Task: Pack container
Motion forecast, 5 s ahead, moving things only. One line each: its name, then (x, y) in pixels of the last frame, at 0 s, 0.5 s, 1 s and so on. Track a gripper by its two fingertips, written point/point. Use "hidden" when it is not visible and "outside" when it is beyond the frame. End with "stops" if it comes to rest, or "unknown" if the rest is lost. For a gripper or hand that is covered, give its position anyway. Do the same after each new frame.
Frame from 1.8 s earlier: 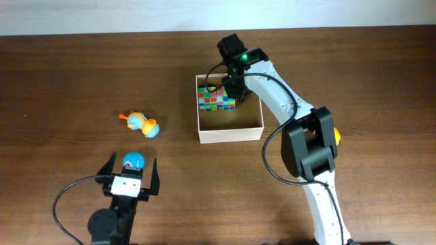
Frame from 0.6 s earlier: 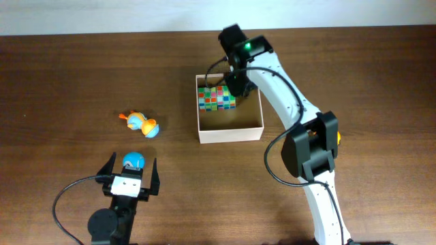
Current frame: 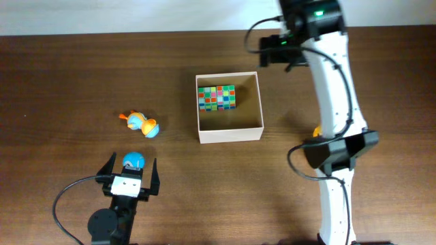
yellow rubber animal toy: (325, 143) (325, 143) (325, 143) (324, 144) (322, 144) (328, 122) (278, 86) (239, 91) (234, 108) (228, 111) (222, 114)
robot's right gripper: (266, 62)/(300, 63) (289, 75)/(323, 77) (307, 106)/(344, 111) (306, 134)/(338, 140) (313, 136)/(329, 139) (318, 114)/(335, 117) (273, 77)/(285, 79) (244, 86)/(249, 85) (240, 103)/(243, 102) (239, 111)/(243, 109) (227, 111)/(231, 108)

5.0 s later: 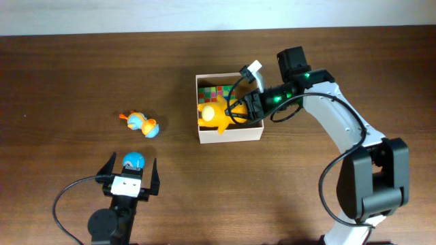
robot's right gripper: (227, 111)/(231, 108) (227, 107)/(232, 104) (227, 106)/(232, 103) (225, 110)/(233, 107) (225, 110)/(232, 108) (230, 113)/(236, 112) (225, 114)/(230, 111) (212, 107)/(212, 107) (199, 110)/(199, 110) (203, 112)/(203, 112) (230, 106)/(230, 106)

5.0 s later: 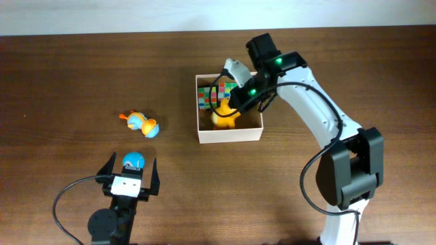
yellow rubber animal toy: (227, 114) (230, 116) (230, 117) (217, 117) (219, 117) (220, 118) (231, 116) (240, 117) (240, 119) (238, 121) (234, 125)
robot's right gripper: (230, 106)/(230, 106) (236, 117)/(236, 117) (236, 102)/(236, 102) (238, 92)/(239, 91) (219, 102)/(219, 102) (213, 110)/(213, 110) (235, 108)/(235, 108) (258, 101)/(258, 101) (256, 105)/(256, 105) (245, 113)/(245, 113) (245, 118)/(245, 118)

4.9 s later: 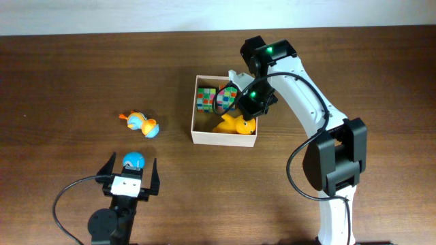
robot's left gripper: (117, 153)/(154, 159) (117, 153)/(154, 159) (117, 153)/(154, 159) (117, 153)/(154, 159) (117, 153)/(154, 159) (117, 153)/(154, 159) (117, 153)/(154, 159) (117, 153)/(154, 159) (118, 150)/(155, 157) (108, 128)/(148, 137) (138, 113)/(168, 120)
robot's right gripper: (246, 119)/(246, 119) (246, 117)/(246, 117) (247, 122)/(247, 122) (236, 113)/(253, 103) (238, 115)/(254, 105) (234, 102)/(252, 93) (294, 80)/(318, 82) (298, 81)/(326, 86) (295, 95)/(327, 99) stops

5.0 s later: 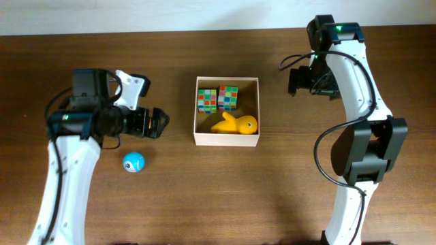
blue and orange duck toy: hidden (141, 124) (140, 125) (139, 127) (156, 123) (185, 115) (208, 110) (209, 113) stops
robot's left gripper: (138, 113)/(168, 120) (132, 120)/(161, 118) (136, 126)/(156, 124) (146, 125)/(146, 125) (141, 116)/(141, 116) (177, 87)/(177, 87) (213, 100)/(213, 100) (214, 107)/(214, 107) (217, 105)/(218, 105) (204, 100)/(235, 107) (188, 90)/(222, 95)

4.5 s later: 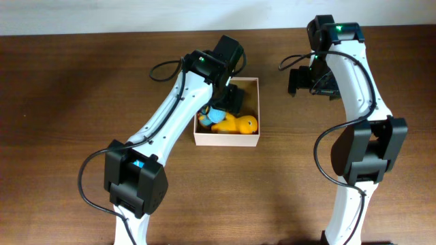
blue ball: (134, 162) (134, 162) (134, 162) (134, 162) (134, 162) (134, 162) (134, 162) hidden (134, 162) (134, 162) (143, 149)
robot's left gripper: (204, 100)/(235, 107) (188, 90)/(222, 95) (133, 101)/(174, 102) (134, 131)/(171, 126) (130, 164)/(164, 154) (119, 167)/(150, 151) (118, 168)/(148, 151) (118, 177)/(149, 162) (112, 170)/(142, 155) (130, 169)/(145, 162) (139, 160)/(151, 154)
robot's right gripper: (295, 95)/(327, 99) (295, 95)/(327, 99) (295, 95)/(327, 99) (295, 96)/(327, 99) (295, 96)/(327, 99) (324, 92)/(358, 89) (322, 92)/(356, 90) (358, 102)/(385, 122) (354, 100)/(381, 120) stops

